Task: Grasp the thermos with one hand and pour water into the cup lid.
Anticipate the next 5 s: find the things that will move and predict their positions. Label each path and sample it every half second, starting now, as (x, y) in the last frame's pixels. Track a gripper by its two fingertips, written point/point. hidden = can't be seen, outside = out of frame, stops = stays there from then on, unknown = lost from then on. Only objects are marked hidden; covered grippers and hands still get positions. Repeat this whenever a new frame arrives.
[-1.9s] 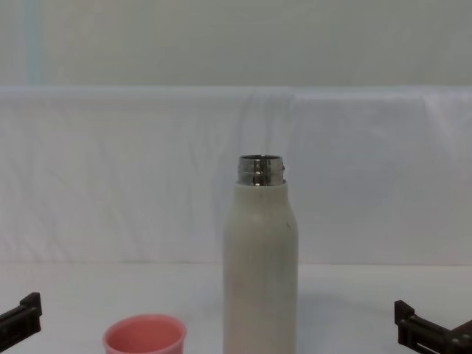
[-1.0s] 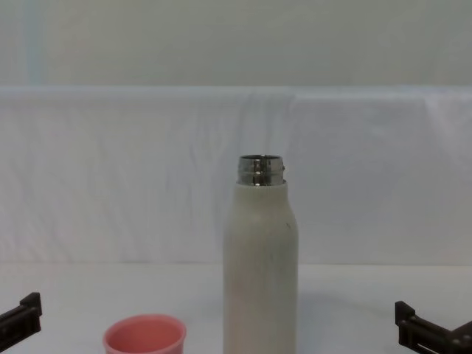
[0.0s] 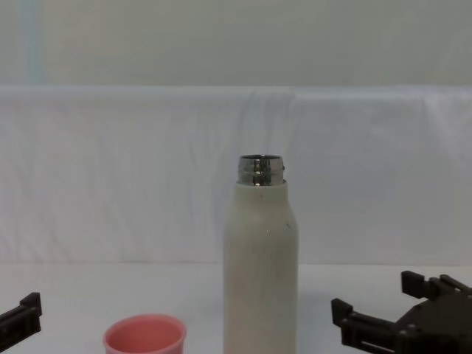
right gripper: (337, 310)/(407, 282) (299, 301)/(366, 277) (269, 289)/(333, 271) (251, 288)/(313, 271) (243, 291)/(306, 272) (233, 284)/(293, 267) (224, 278)/(281, 262) (217, 274)/(272, 258) (216, 272)/(271, 257) (215, 271)/(271, 256) (220, 268)/(277, 252)

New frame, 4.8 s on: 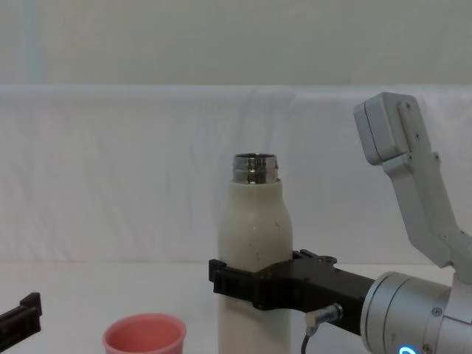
white thermos: (255, 268) (272, 263) (288, 257) (307, 270) (318, 292) (300, 295) (281, 298) (271, 297) (273, 290) stops
right gripper: (214, 270)/(270, 256) (229, 264)/(287, 246) (245, 259)/(304, 236) (260, 276)/(315, 237) (270, 303)/(318, 243) (259, 311)/(297, 244) (247, 320)/(277, 245) (240, 330)/(264, 245) (241, 340)/(262, 245) (239, 339)/(258, 243) (241, 341)/(255, 244)

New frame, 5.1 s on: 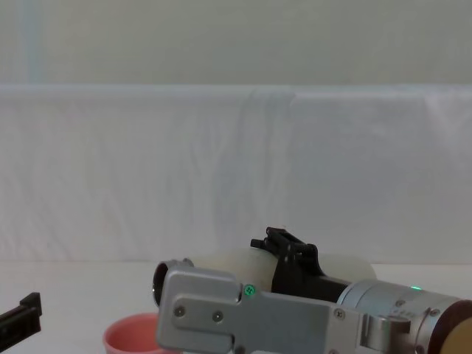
white thermos: (271, 286) (270, 285) (269, 282) (270, 280) (269, 280) (269, 279) (268, 279) (268, 277) (269, 275) stops
right gripper: (241, 341)/(254, 243) (240, 340)/(251, 242) (241, 338)/(249, 239) (243, 336)/(249, 237) (244, 336)/(248, 238) (244, 337)/(246, 238) (244, 336)/(245, 237) (245, 334)/(245, 235) (246, 332)/(245, 233) stops

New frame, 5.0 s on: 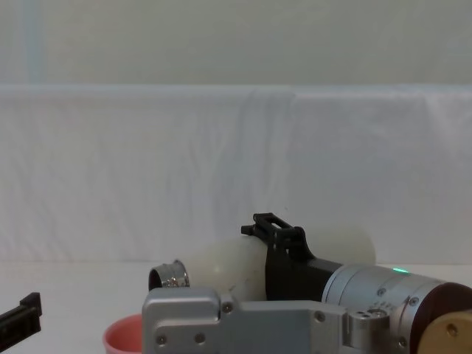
white thermos: (270, 271) (270, 272) (269, 272) (270, 271) (283, 265) (298, 259) (322, 258) (344, 261) (323, 262) (295, 265) (273, 268)
right gripper: (248, 329)/(246, 230) (248, 330)/(245, 231) (248, 330)/(244, 231) (248, 329)/(245, 230) (257, 311)/(267, 221) (267, 289)/(294, 209) (283, 273)/(325, 209) (298, 269)/(354, 226) (278, 267)/(337, 241) (253, 269)/(310, 250) (231, 270)/(287, 255)

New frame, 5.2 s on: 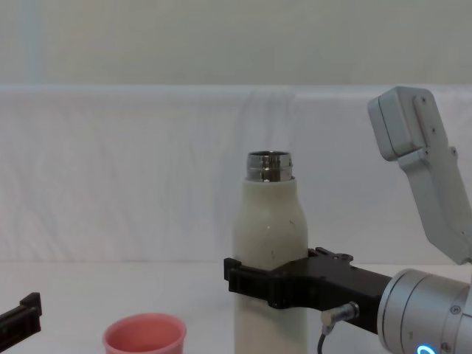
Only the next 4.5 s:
right gripper: (229, 268)/(285, 254) (230, 270)/(286, 255) (230, 271)/(288, 257) (230, 271)/(288, 256) (230, 272)/(288, 257) (243, 267)/(304, 252) (262, 267)/(328, 251) (283, 283)/(350, 264) (289, 310)/(358, 291) (295, 338)/(366, 318)

